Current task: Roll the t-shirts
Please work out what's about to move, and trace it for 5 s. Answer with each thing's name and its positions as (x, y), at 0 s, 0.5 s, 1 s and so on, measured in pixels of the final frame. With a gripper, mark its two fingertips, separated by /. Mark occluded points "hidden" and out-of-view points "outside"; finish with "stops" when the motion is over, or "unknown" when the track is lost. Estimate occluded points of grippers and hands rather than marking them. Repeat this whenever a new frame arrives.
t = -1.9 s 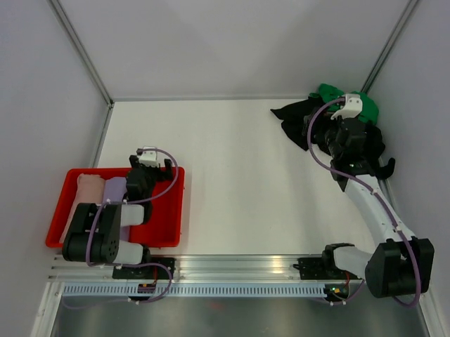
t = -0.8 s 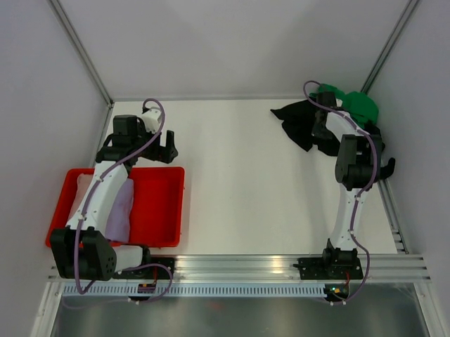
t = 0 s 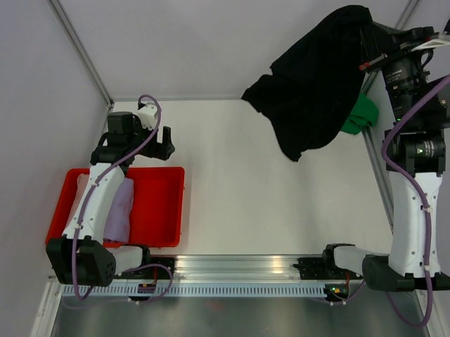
black t-shirt: (314, 87) (271, 180) (271, 181) (270, 180) (252, 164) (240, 153) (256, 167) (262, 172) (263, 165) (244, 145) (241, 151)
robot's left gripper: (154, 142)/(174, 148) (154, 140)/(174, 147) (156, 142)/(176, 148) (158, 145)/(177, 151) (160, 147)/(179, 154) (168, 139)/(185, 149) (207, 168)/(217, 186) (209, 177)/(219, 195) (229, 182)/(229, 182) (216, 79)/(216, 79) (243, 92)/(252, 103)
robot's right gripper: (361, 20)/(361, 20) (299, 140)/(314, 144) (270, 192)/(286, 192) (247, 204)/(262, 199) (229, 156)/(229, 156) (257, 96)/(257, 96) (317, 129)/(317, 129) (322, 138)/(322, 138) (326, 134)/(326, 134) (339, 127)/(339, 127) (297, 170)/(305, 174)

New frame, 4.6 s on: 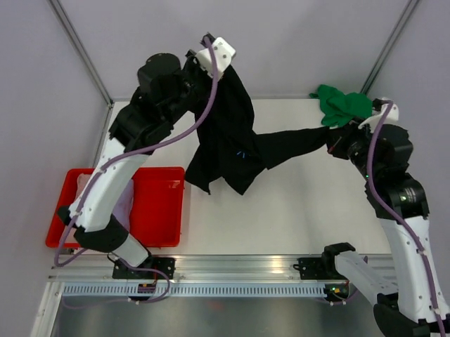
black t-shirt: (236, 138) (243, 157) (244, 156) (247, 156) (258, 155) (251, 167) (250, 169) (248, 168) (244, 133) (256, 141) (278, 169)
robot's left gripper: (221, 67)/(221, 67) (241, 108)/(252, 126) (221, 144)/(231, 163) (216, 186)/(218, 188) (213, 165)/(213, 165) (206, 172)/(206, 172) (205, 173)/(205, 173) (203, 170)/(203, 170) (190, 115)/(190, 115) (187, 130)/(187, 130) (218, 140)/(227, 155)
robot's right gripper: (326, 131)/(326, 131) (294, 175)/(309, 184) (280, 168)/(297, 172) (280, 167)/(280, 167) (316, 173)/(316, 173) (348, 172)/(354, 178) (273, 189)/(292, 190) (279, 199)/(279, 199) (317, 105)/(317, 105) (322, 107)/(322, 107) (331, 122)/(331, 122)

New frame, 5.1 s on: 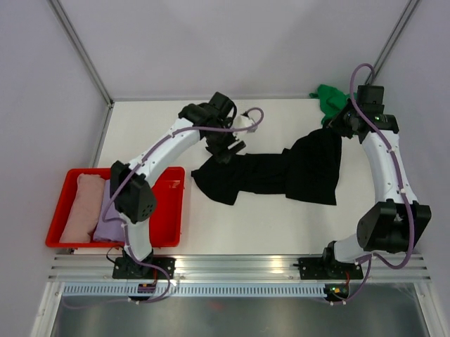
black t-shirt: (280, 172) (285, 173) (285, 170) (287, 141) (289, 115) (289, 99) (283, 85) (283, 135) (277, 138) stops
robot's left gripper: (221, 148)/(228, 162) (229, 194)/(236, 209) (229, 198)/(230, 200) (206, 120)/(206, 120) (186, 75)/(186, 75) (182, 40)/(182, 40) (188, 65)/(188, 65) (185, 150)/(185, 150) (182, 158)/(182, 158) (182, 158)/(182, 158) (185, 155)/(185, 155)
robot's right gripper: (330, 126)/(330, 126) (328, 139)/(328, 139) (331, 145)/(331, 145) (365, 117)/(365, 117) (397, 81)/(397, 81) (361, 29)/(361, 29) (371, 70)/(371, 70) (338, 162)/(338, 162) (339, 153)/(339, 153) (329, 145)/(336, 152) (333, 156)/(345, 164)

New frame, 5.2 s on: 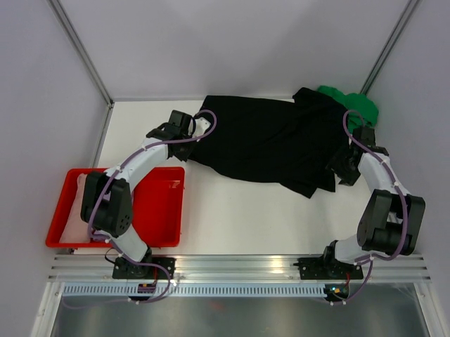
black t-shirt: (275, 139) (275, 139) (274, 138) (275, 146) (277, 156) (279, 166) (280, 159) (279, 154) (278, 151) stops
robot's left gripper: (185, 155)/(185, 155) (186, 153)/(186, 153) (186, 152)/(186, 152) (184, 153)/(184, 153) (179, 168)/(179, 168) (185, 169)/(185, 169) (191, 151)/(191, 151) (191, 143)/(191, 143) (192, 142)/(192, 142) (184, 135)/(197, 147) (191, 157)/(197, 168)
robot's right gripper: (327, 173)/(340, 182) (328, 182)/(328, 182) (319, 150)/(319, 150) (317, 176)/(317, 176) (356, 183)/(356, 183) (344, 201)/(344, 201) (344, 176)/(344, 176) (346, 158)/(346, 158) (345, 153)/(345, 153) (341, 146)/(351, 155) (355, 182)/(357, 185)

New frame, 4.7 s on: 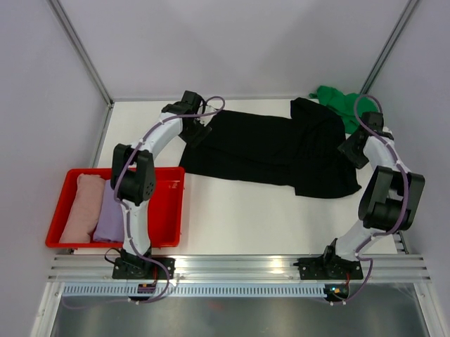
black t-shirt: (278, 150) (277, 150) (277, 150) (277, 150) (277, 152) (279, 158) (279, 160) (279, 160) (279, 160) (279, 159) (278, 156)
robot's left gripper: (184, 137)/(195, 147) (196, 166)/(201, 179) (196, 171)/(197, 174) (197, 173)/(197, 173) (197, 173)/(197, 173) (200, 189)/(200, 189) (198, 154)/(205, 164) (194, 154)/(202, 164) (196, 157)/(198, 160) (197, 158)/(197, 158) (195, 155)/(195, 155)
robot's right gripper: (343, 155)/(354, 165) (350, 185)/(356, 192) (362, 183)/(366, 188) (348, 181)/(357, 191) (354, 190)/(354, 190) (366, 196)/(366, 196) (377, 171)/(385, 180) (344, 170)/(356, 176) (342, 175)/(344, 176) (342, 167)/(342, 167) (343, 156)/(343, 156)

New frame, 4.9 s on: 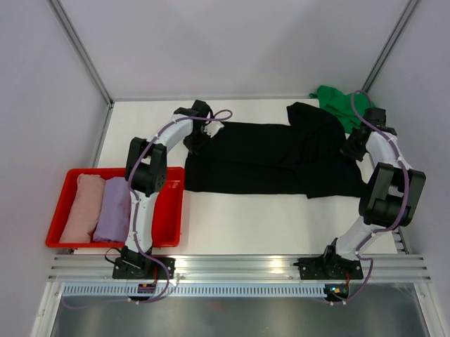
robot's left gripper: (195, 155)/(195, 155) (195, 155)/(195, 155) (195, 155)/(195, 155) (193, 152)/(196, 155) (192, 155)/(196, 158) (192, 159)/(196, 162) (192, 160)/(197, 163) (192, 160)/(197, 163) (191, 151)/(200, 158) (202, 171)/(208, 183) (195, 177)/(199, 189)
robot's right gripper: (343, 158)/(343, 158) (342, 150)/(342, 150) (338, 151)/(342, 153) (344, 162)/(352, 168) (353, 179)/(353, 179) (358, 184)/(358, 184) (358, 182)/(364, 187) (340, 158)/(340, 158) (340, 157)/(340, 157) (369, 174)/(376, 186) (360, 192)/(365, 200)

